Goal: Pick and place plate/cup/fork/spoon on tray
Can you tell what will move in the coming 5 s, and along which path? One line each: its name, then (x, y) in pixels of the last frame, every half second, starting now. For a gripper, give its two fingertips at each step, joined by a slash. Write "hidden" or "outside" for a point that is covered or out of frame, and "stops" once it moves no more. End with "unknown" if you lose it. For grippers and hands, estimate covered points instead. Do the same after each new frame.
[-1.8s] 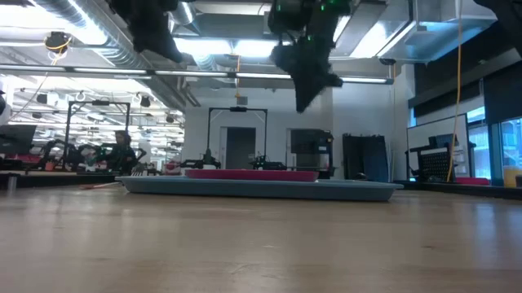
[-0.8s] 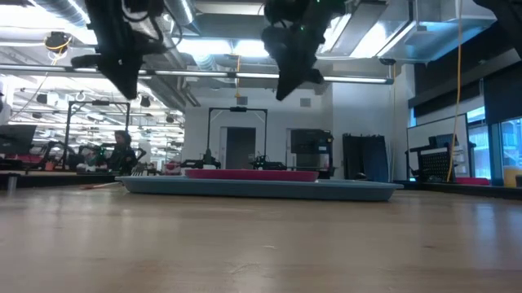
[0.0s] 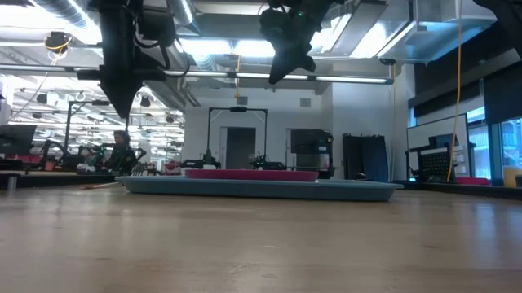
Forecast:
fork with orange handle: (112, 183) (112, 183) (112, 183) (112, 183) (112, 183) (112, 183) (112, 183) (109, 183) (108, 183) (106, 183) (96, 179)
robot's left gripper: (126, 118)/(126, 118) (120, 132)/(123, 132) (114, 152)/(117, 153) (123, 166)/(126, 167) (114, 175)/(117, 176) (119, 174)/(122, 175) (121, 174)/(124, 175) (111, 183)/(113, 184) (108, 185)/(111, 186) (108, 187)/(108, 187) (111, 181)/(111, 181)

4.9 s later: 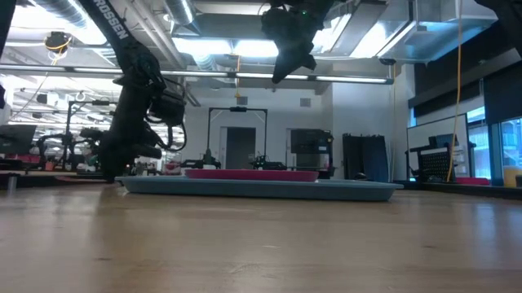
fork with orange handle: (98, 179) (91, 177) (96, 160) (132, 119) (162, 94) (178, 94) (188, 91) (190, 86) (191, 82) (191, 77) (197, 77)
robot's left gripper: (111, 181)/(111, 181) (105, 180)/(105, 180) (113, 160)/(113, 160) (146, 119)/(146, 119) (180, 92)/(180, 92) (201, 88)/(201, 88) (208, 92)/(208, 92) (209, 89)/(209, 89) (210, 87)/(210, 87) (210, 85)/(210, 85) (217, 87)/(217, 87)
robot's right gripper: (275, 81)/(275, 82) (278, 64)/(279, 64) (294, 62)/(294, 62) (298, 64)/(298, 64) (309, 46)/(309, 46) (324, 31)/(324, 31) (311, 42)/(311, 42) (283, 57)/(283, 57) (260, 86)/(260, 86) (253, 92)/(250, 87) (243, 79)/(240, 74)

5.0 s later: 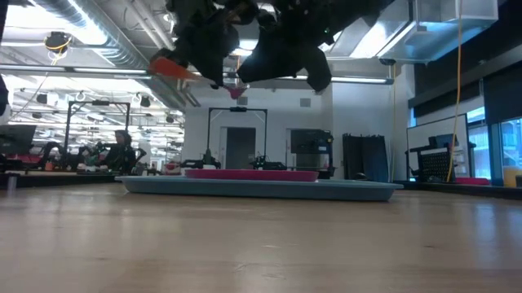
fork with orange handle: (197, 77) (206, 74) (206, 73) (205, 71) (206, 71) (212, 84) (234, 81) (269, 67) (297, 85) (314, 100) (328, 98)
robot's left gripper: (217, 87)/(217, 87) (227, 83)/(227, 83) (228, 83)/(228, 83) (227, 85)/(229, 83) (227, 88)/(231, 85) (216, 88)/(221, 84) (192, 75)/(195, 73) (174, 59)/(177, 57) (174, 62)/(176, 60) (174, 66)/(177, 64) (175, 66)/(178, 64)
robot's right gripper: (243, 79)/(240, 74) (241, 90)/(237, 85) (239, 91)/(236, 87) (237, 87)/(237, 87) (237, 87)/(237, 87) (242, 94)/(242, 94) (260, 104)/(260, 104) (303, 61)/(303, 61) (315, 97)/(315, 97) (344, 84)/(344, 84) (372, 63)/(372, 63)

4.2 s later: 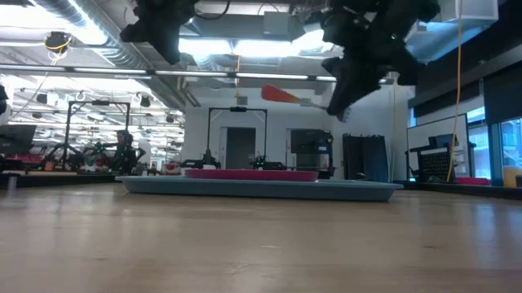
fork with orange handle: (305, 102) (319, 100) (333, 97) (347, 95) (349, 128) (349, 142) (350, 152) (353, 171) (349, 181) stops
robot's right gripper: (330, 112)/(330, 112) (362, 63)/(362, 63) (367, 83)/(367, 83) (361, 108)/(361, 108) (361, 130)/(361, 130) (363, 144)/(363, 144) (361, 141)/(361, 141) (366, 163)/(366, 163) (360, 182)/(360, 182) (360, 189)/(359, 188) (358, 186)/(357, 184)

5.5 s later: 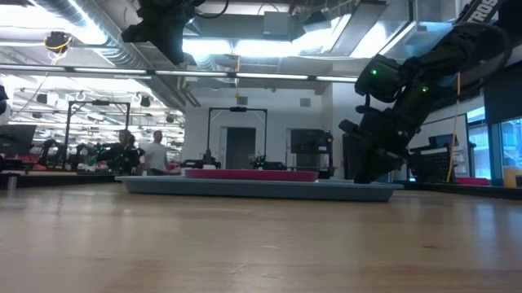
fork with orange handle: (349, 183) (349, 183) (349, 183) (349, 183) (349, 183) (349, 183) (349, 183) (348, 183) (346, 183) (341, 183) (337, 183)
robot's right gripper: (357, 187)/(355, 185) (356, 181)/(353, 179) (378, 168)/(377, 168) (363, 183)/(363, 183) (358, 189)/(358, 189) (370, 186)/(370, 186) (365, 193)/(365, 193) (354, 185)/(354, 185) (358, 190)/(358, 190) (353, 191)/(353, 191) (346, 184)/(346, 184)

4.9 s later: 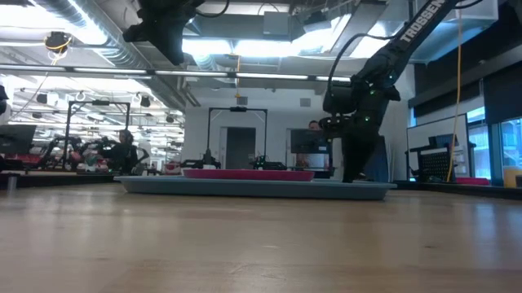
fork with orange handle: (337, 183) (337, 183) (337, 183) (337, 183) (335, 183) (330, 183) stops
robot's right gripper: (345, 184)/(345, 184) (347, 184)/(347, 184) (342, 180)/(342, 180) (343, 173)/(343, 173) (347, 185)/(347, 185) (341, 183)/(341, 183) (329, 173)/(329, 173) (311, 176)/(311, 176) (310, 179)/(310, 179) (313, 183)/(313, 183) (316, 185)/(316, 185)

